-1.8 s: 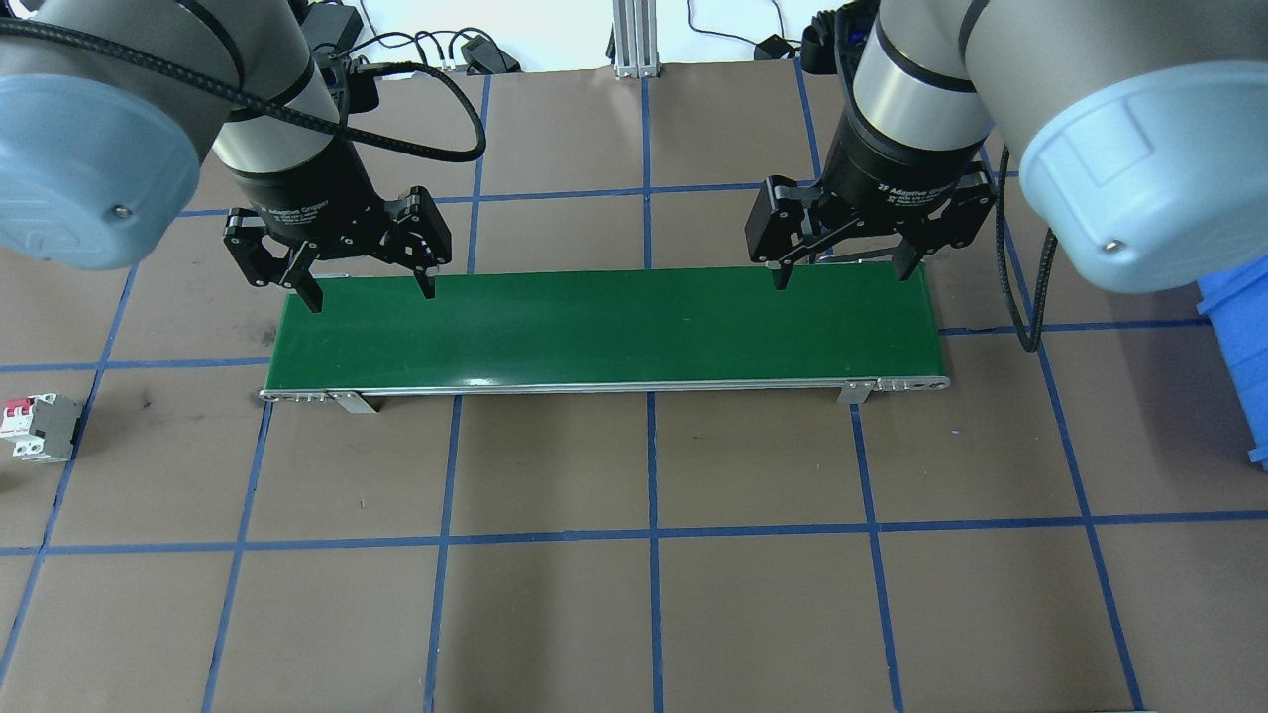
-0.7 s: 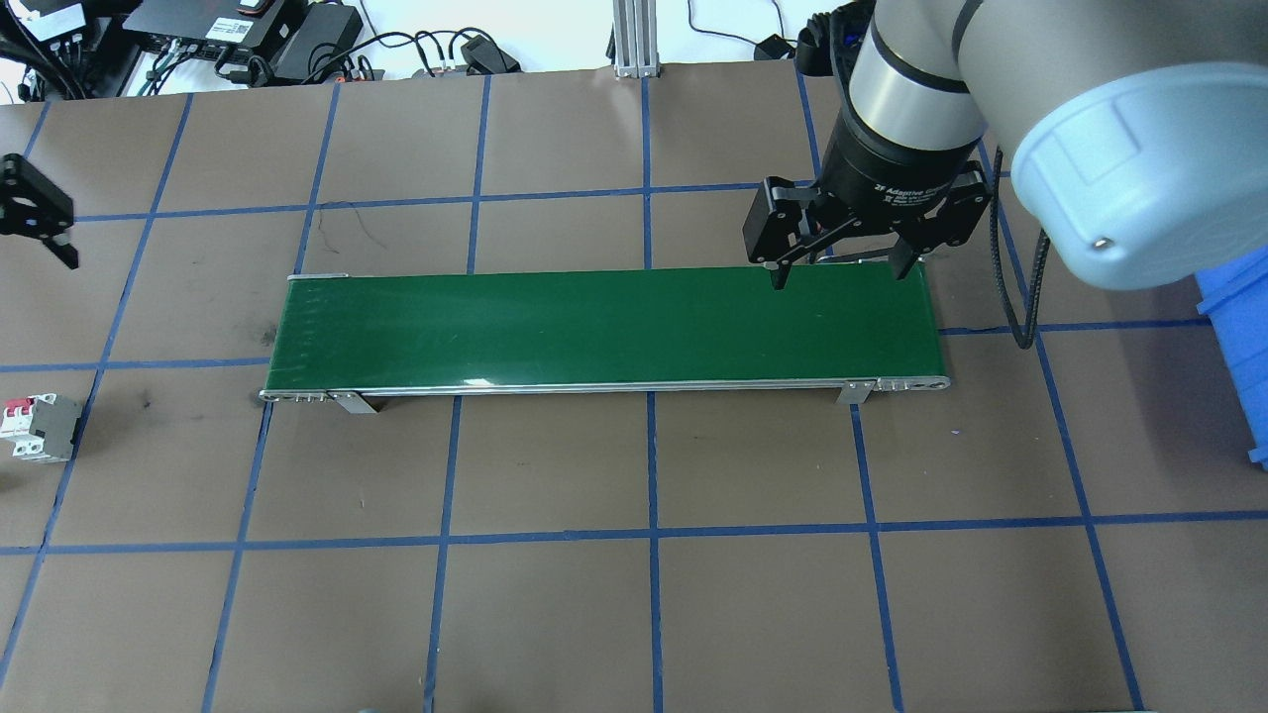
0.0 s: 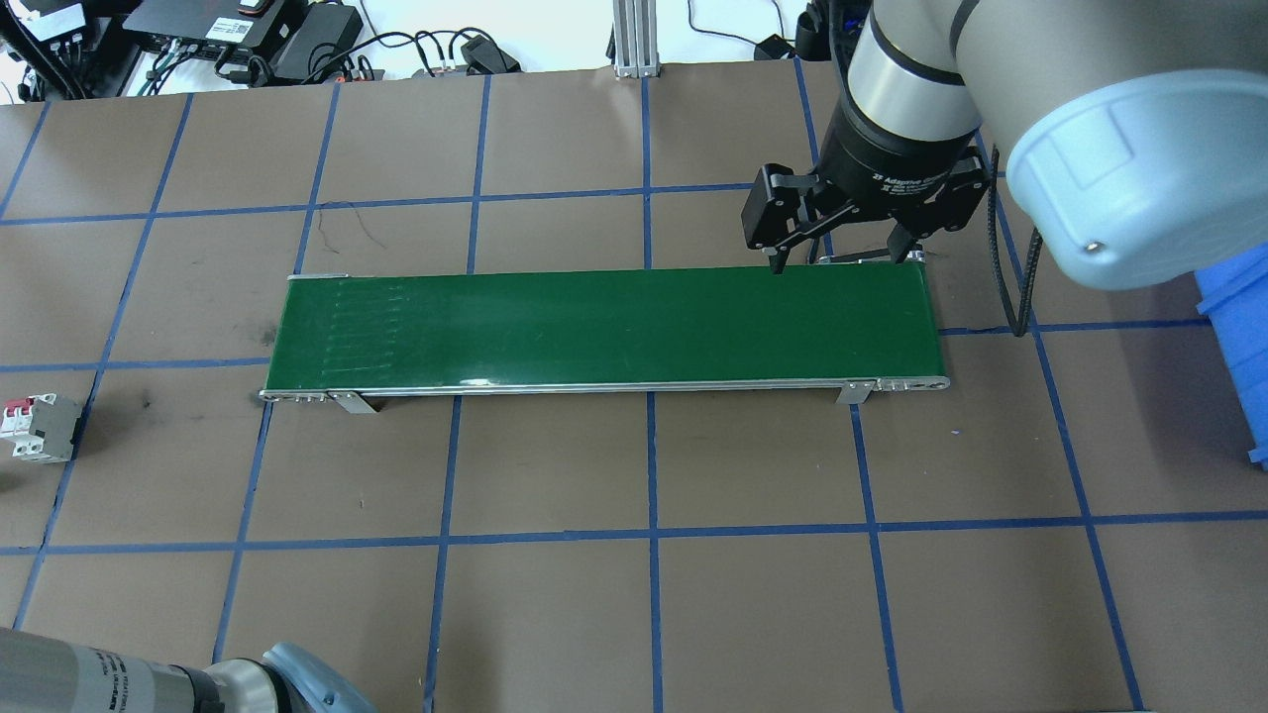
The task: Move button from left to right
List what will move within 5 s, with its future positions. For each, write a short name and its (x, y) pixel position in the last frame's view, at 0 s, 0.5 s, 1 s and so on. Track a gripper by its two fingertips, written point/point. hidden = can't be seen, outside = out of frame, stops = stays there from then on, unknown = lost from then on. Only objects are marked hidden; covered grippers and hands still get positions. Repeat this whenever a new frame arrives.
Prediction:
green push button with white and orange body: hidden hidden hidden hidden hidden hidden hidden hidden (161, 200) (255, 232) (327, 285)
robot's left gripper: outside outside outside outside outside outside outside outside (111, 230)/(111, 230) (273, 240)/(273, 240) (341, 293)/(341, 293)

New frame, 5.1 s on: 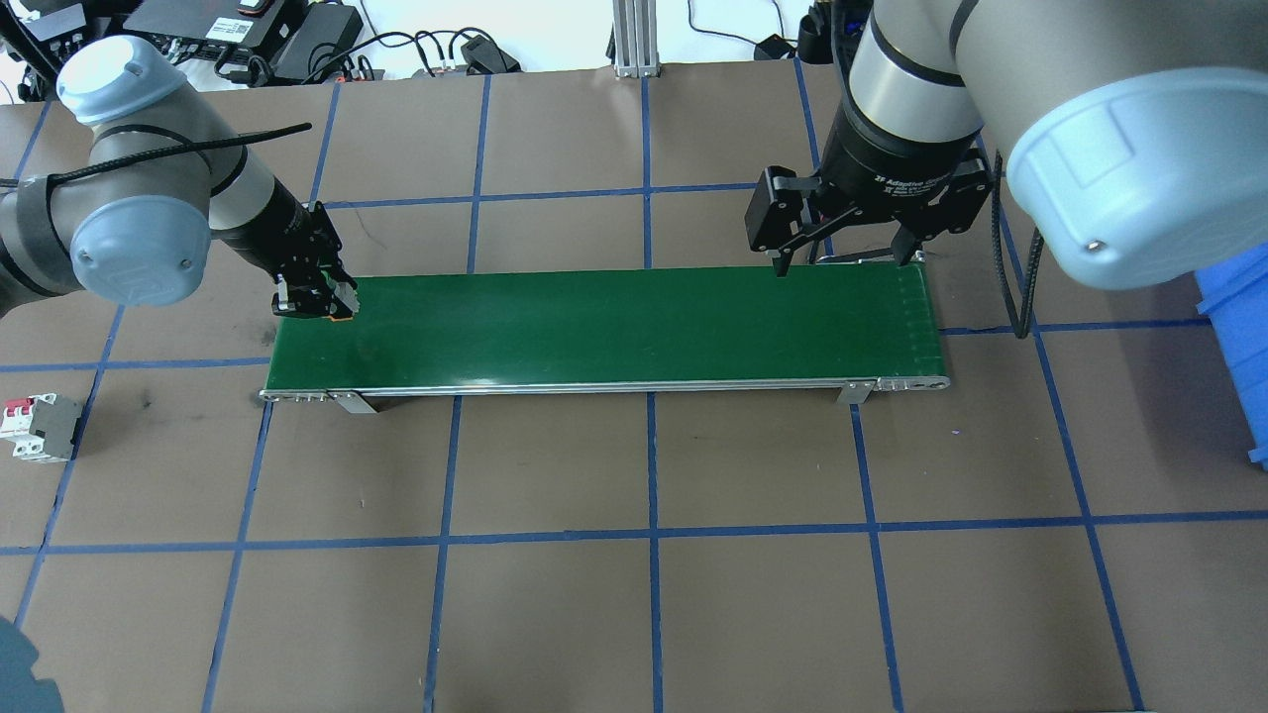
green push button with white and orange body: (339, 299) (346, 304) (354, 311) (387, 313) (443, 311) (502, 311) (562, 309) (625, 307) (682, 307) (741, 307) (804, 290)
robot's left gripper: (347, 301)/(347, 301) (356, 305)/(356, 305) (356, 341)/(364, 290) (349, 347)/(359, 281) (326, 338)/(347, 270) (245, 288)/(314, 230) (229, 220)/(324, 181) (268, 194)/(372, 176) (253, 188)/(363, 178) stops
robot's right gripper: (780, 264)/(894, 255) (780, 264)/(894, 255) (782, 266)/(895, 256) (778, 260)/(890, 251) (751, 240)/(848, 230) (724, 277)/(804, 271) (690, 273)/(767, 276) (674, 262)/(750, 275) (673, 275)/(745, 290) (721, 316)/(742, 317) (787, 306)/(787, 306)

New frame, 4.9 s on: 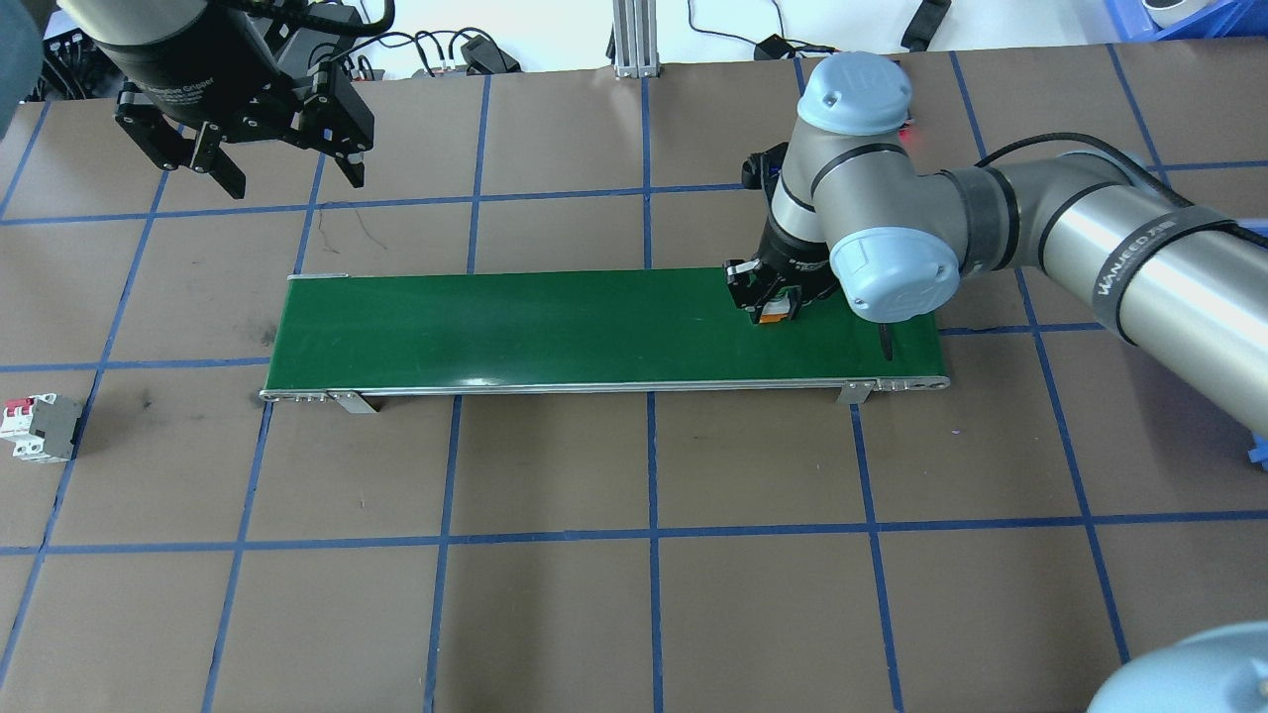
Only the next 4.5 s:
green push button with white and orange body: (773, 301) (911, 254) (1105, 231) hidden hidden hidden hidden hidden hidden hidden
robot's right gripper: (767, 319)/(767, 319) (890, 269)/(890, 269) (1135, 240)/(1135, 240) outside outside outside outside outside (1006, 267)/(1096, 232) (854, 254)/(959, 237)

